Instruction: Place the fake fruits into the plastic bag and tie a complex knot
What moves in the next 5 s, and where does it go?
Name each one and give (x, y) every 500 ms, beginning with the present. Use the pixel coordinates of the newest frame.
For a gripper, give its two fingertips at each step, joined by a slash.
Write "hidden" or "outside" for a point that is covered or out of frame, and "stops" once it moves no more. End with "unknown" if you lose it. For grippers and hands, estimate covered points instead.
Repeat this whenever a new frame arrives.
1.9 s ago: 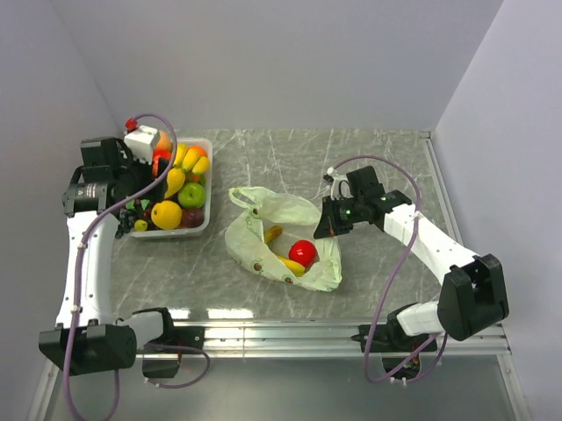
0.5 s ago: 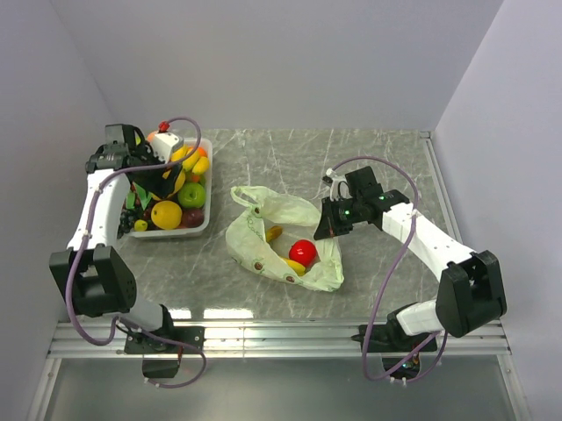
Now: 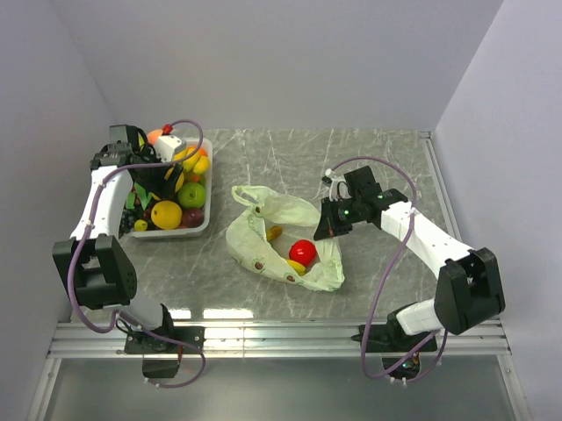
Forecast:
yellow mango: (172, 182) (170, 182) (164, 182) (164, 182) (164, 182) (161, 180) (181, 148) (283, 197) (287, 225) (289, 236) (290, 238)
robot's left gripper: (156, 179)/(174, 192) (152, 180)/(168, 191) (141, 172)/(159, 184) (150, 169)/(173, 185) (151, 175)/(175, 190) (151, 178)/(169, 189) (154, 141)/(174, 155) (285, 194)/(290, 216) (282, 219)/(286, 241) (262, 179)/(276, 206) (148, 196)/(176, 204)

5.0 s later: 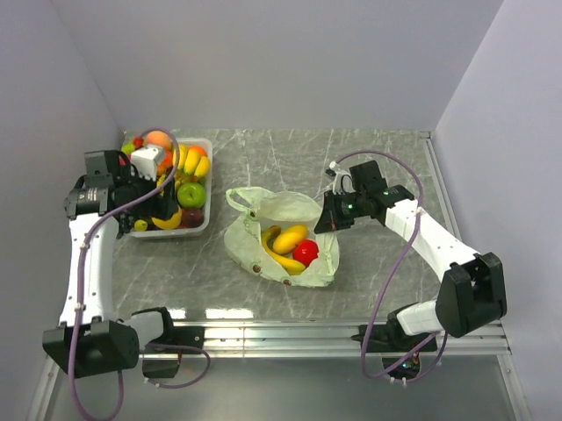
dark purple round fruit: (192, 217) (192, 217) (192, 217) (192, 217) (215, 211) (278, 209) (292, 249) stops
round yellow-orange citrus: (166, 215) (166, 215) (166, 215) (166, 215) (166, 215) (168, 215) (169, 215) (169, 215) (169, 215) (168, 214) (178, 198)
robot's left gripper: (151, 200)/(178, 208) (183, 207)/(205, 221) (184, 209)/(205, 223) (188, 212)/(203, 222) (192, 184)/(207, 194) (279, 200)/(287, 215) (255, 183)/(271, 203) (143, 187)/(172, 196) (147, 206)/(174, 215) (155, 212)/(180, 221) (156, 187)/(178, 194)

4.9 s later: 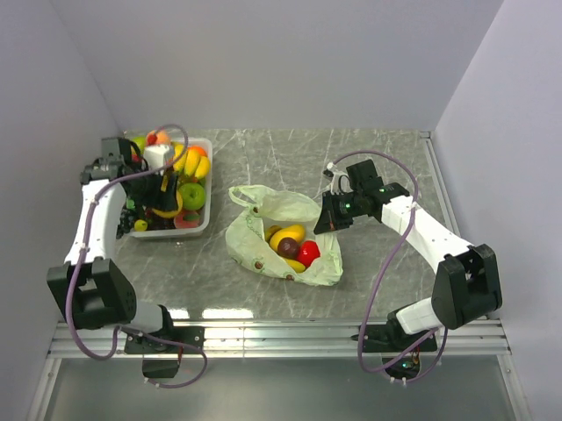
round yellow-orange citrus: (167, 203) (251, 167) (285, 213) (292, 228) (275, 223) stops
peach: (158, 141) hidden (158, 141) (158, 141) (158, 141) (158, 141) (158, 141) (158, 141) (158, 141) (155, 111) (253, 181)
robot's left gripper: (156, 200)/(177, 207) (242, 161)/(256, 180) (286, 221)/(294, 241) (282, 213)/(295, 231) (261, 191)/(278, 214) (150, 110)/(182, 113) (136, 127)/(166, 126) (145, 140)/(173, 140) (149, 145)/(172, 146) (141, 122)/(164, 124) (260, 172)/(270, 194)

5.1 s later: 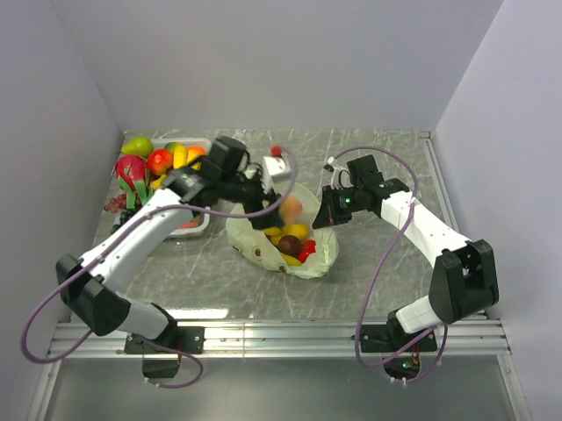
light green plastic bag: (282, 226) (282, 228) (283, 230) (283, 231) (283, 232) (284, 230) (286, 225) (286, 221) (289, 224) (292, 227) (296, 232)
peach: (289, 209) (306, 241) (291, 260) (288, 265) (288, 266) (287, 264) (286, 260) hidden hidden hidden hidden
red apple: (306, 252) hidden (308, 251) (308, 251) (307, 252) hidden (306, 251) hidden hidden hidden (321, 244)
single yellow banana: (278, 249) (277, 248) (276, 248) (276, 249) (276, 249) (276, 249) (276, 247) hidden hidden hidden (290, 245)
robot's left gripper: (278, 202)/(285, 224) (300, 228)/(308, 252) (290, 216)/(294, 246) (307, 232)/(305, 265) (324, 225)/(318, 254) (328, 246)/(328, 246) (328, 208)/(328, 208) (330, 193)/(330, 193) (337, 184)/(337, 184) (296, 160)/(309, 180) (219, 172)/(243, 173)
robot's right gripper: (314, 226)/(314, 226) (315, 225)/(315, 225) (317, 223)/(317, 223) (316, 224)/(316, 224) (316, 226)/(316, 226) (315, 226)/(315, 226) (338, 186)/(355, 181) (324, 214)/(335, 189) (306, 215)/(313, 202) (326, 208)/(326, 208) (332, 240)/(332, 240)

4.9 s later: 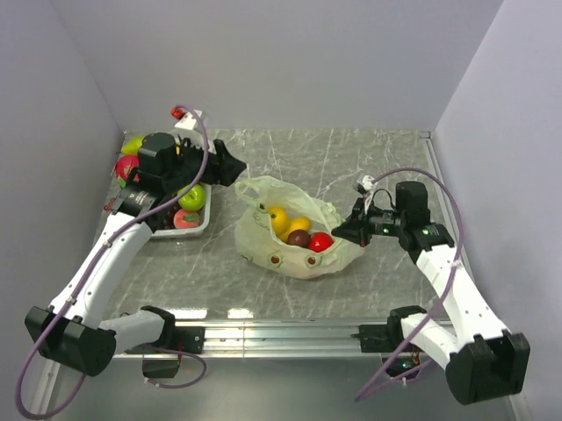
light green plastic bag: (295, 231) (300, 230) (314, 217) stops
yellow mango: (295, 228) (295, 229) hidden (314, 205) (312, 209) (314, 209) hidden hidden hidden hidden hidden
round yellow-orange citrus: (276, 220) (277, 220) hidden (300, 202) (305, 201) (301, 202) stops
robot's left gripper: (224, 159)/(246, 164) (232, 200)/(251, 195) (252, 151)/(252, 151) (237, 172)/(237, 172) (235, 199)/(235, 199) (233, 171)/(252, 187) (313, 175)/(320, 203) (338, 211)/(340, 221) (334, 221)/(334, 221) stops
robot's right gripper: (332, 231)/(332, 231) (332, 242)/(332, 242) (367, 216)/(367, 216) (364, 216)/(364, 216) (363, 214)/(363, 214) (360, 207)/(360, 207) (355, 201)/(355, 201) (354, 198)/(354, 198) (346, 192)/(352, 194) (354, 211)/(356, 211) (334, 200)/(334, 200)

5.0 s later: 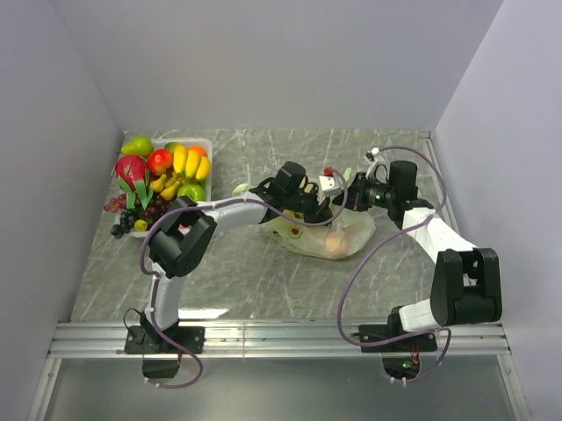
peach: (335, 245) (336, 247) (336, 249) (336, 249) (336, 251) (335, 254) (334, 254) (334, 254) (337, 256) stops
robot's left gripper: (335, 222)/(335, 222) (291, 159)/(302, 178) (225, 167)/(241, 184) (235, 185)/(238, 188) (241, 183)/(241, 183) (271, 173)/(271, 173) (274, 170)/(274, 170) (275, 166)/(275, 166) (269, 169)/(275, 172) (245, 196)/(256, 209) (274, 205)/(277, 214)
robot's right gripper: (334, 200)/(334, 200) (338, 204)/(339, 203) (339, 188)/(359, 180) (307, 186)/(325, 168) (284, 199)/(284, 199) (281, 217)/(281, 217) (285, 206)/(298, 188) (269, 211)/(278, 200) (274, 229)/(274, 229) (272, 221)/(272, 221) (272, 224)/(272, 224)

